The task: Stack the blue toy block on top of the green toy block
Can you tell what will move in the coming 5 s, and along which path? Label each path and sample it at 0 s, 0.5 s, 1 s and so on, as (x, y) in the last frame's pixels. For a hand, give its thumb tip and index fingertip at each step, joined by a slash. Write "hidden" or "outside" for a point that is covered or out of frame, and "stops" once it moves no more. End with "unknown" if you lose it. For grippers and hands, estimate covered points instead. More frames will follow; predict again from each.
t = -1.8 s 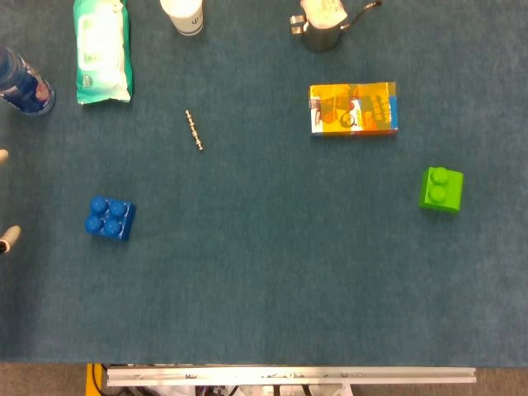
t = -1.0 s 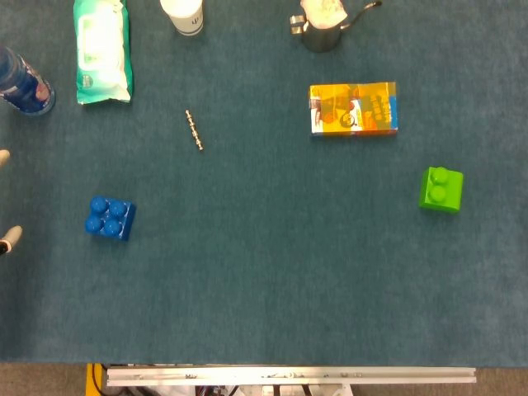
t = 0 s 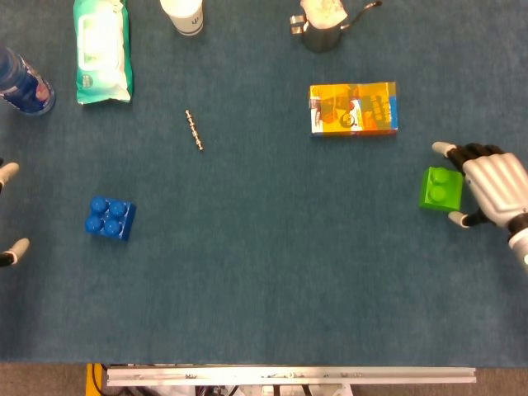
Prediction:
green toy block: (441, 190) (441, 189) (425, 184) (363, 177) (298, 186) (273, 201) (273, 201) (273, 193) stops
right robot hand: (452, 215)/(436, 146) (440, 211)/(424, 155) (419, 205)/(402, 163) (361, 199)/(338, 164) (302, 207)/(272, 177) (279, 221)/(247, 195) (278, 221)/(246, 196) (276, 213)/(247, 185) (271, 210)/(244, 179) (272, 211)/(238, 171) (274, 217)/(232, 167)

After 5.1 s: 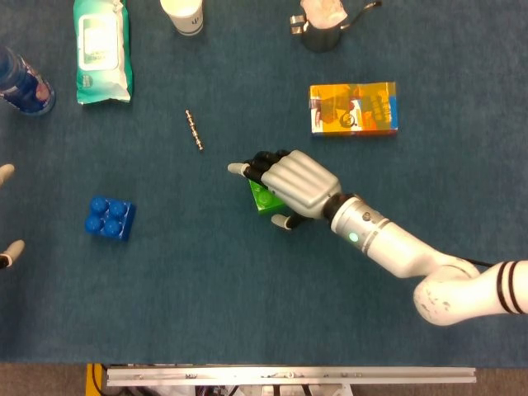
green toy block: (271, 191) (271, 191) (271, 191) (271, 191) (271, 191) (271, 191) (271, 191) (271, 191) (271, 191) (270, 192) (272, 203)
blue toy block: (111, 218) (111, 218) (111, 218) (111, 218) (111, 218) (113, 215) (112, 208) (104, 208) (98, 208) (98, 209) (101, 212)
left robot hand: (21, 243)/(12, 168) (38, 247)/(37, 172) (86, 248)/(101, 167) (98, 247)/(119, 171) (103, 241)/(116, 185) (108, 236)/(112, 191) (108, 231)/(109, 188) (100, 231)/(100, 188) (95, 232)/(95, 188) (94, 233)/(94, 189) (97, 235)/(98, 192)
right robot hand: (275, 219)/(231, 167) (309, 191)/(265, 133) (370, 166)/(337, 97) (394, 159)/(365, 87) (406, 159)/(378, 86) (400, 172)/(368, 104) (365, 194)/(324, 132) (331, 202)/(288, 145) (305, 205)/(261, 150) (295, 210)/(252, 158) (299, 224)/(255, 172)

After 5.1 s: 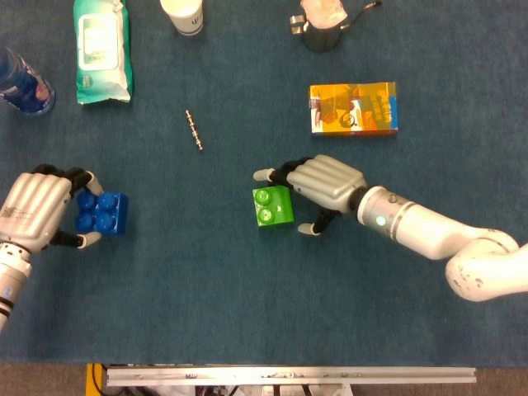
green toy block: (273, 206) (277, 217) stops
blue toy block: (102, 213) (104, 215) (120, 215) (166, 207) (191, 201) (213, 196) (245, 208) (257, 205) (258, 207) (270, 212) (277, 214)
left robot hand: (98, 236)/(99, 192) (100, 238)/(101, 194) (114, 238)/(119, 194) (158, 228)/(166, 184) (183, 223)/(192, 179) (203, 218)/(215, 174) (235, 229)/(250, 186) (249, 225)/(263, 183) (250, 227)/(264, 185) (261, 233)/(275, 190) (269, 233)/(282, 191)
right robot hand: (301, 228)/(257, 176) (313, 241)/(270, 187) (330, 199)/(291, 134) (368, 156)/(337, 79) (400, 138)/(374, 57) (416, 136)/(392, 54) (434, 134)/(412, 51) (440, 132)/(419, 50) (441, 131)/(420, 50) stops

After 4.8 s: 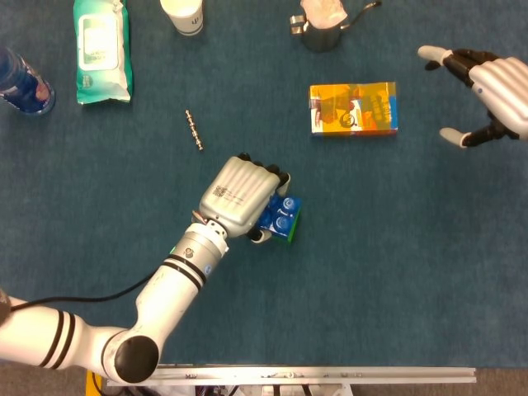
left robot hand: (268, 234)/(282, 192) (270, 232)/(282, 190) (271, 235)/(283, 193) (273, 238)/(284, 197) (274, 240)/(284, 199) (273, 241)/(284, 201) (274, 242)/(285, 201) (273, 242)/(287, 201) (268, 241)/(292, 183) (257, 226)/(280, 156) (262, 222)/(284, 150)
right robot hand: (443, 132)/(422, 52) (447, 131)/(426, 50) (448, 131)/(426, 51) (449, 131)/(427, 51) (452, 130)/(431, 49) (453, 130)/(432, 49) (456, 129)/(436, 48) (457, 127)/(439, 47) stops

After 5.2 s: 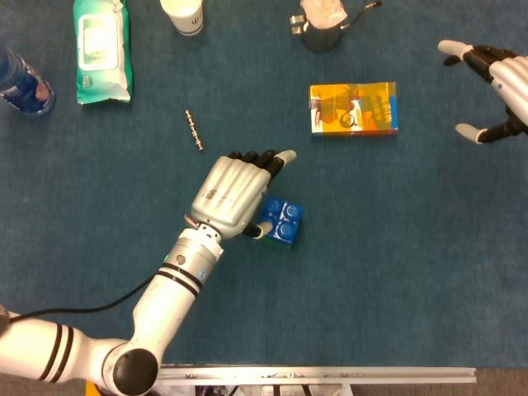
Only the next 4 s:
left robot hand: (270, 226)/(293, 155) (271, 227)/(294, 158) (273, 225)/(295, 165) (235, 198)/(251, 122) (151, 170)/(149, 91) (59, 180)/(44, 106) (32, 199)/(15, 128) (18, 213)/(1, 143) (16, 217)/(0, 146)
right robot hand: (460, 128)/(441, 46) (463, 126)/(446, 45) (466, 125)/(450, 43) (487, 123)/(476, 37) (516, 125)/(510, 37) outside outside outside outside

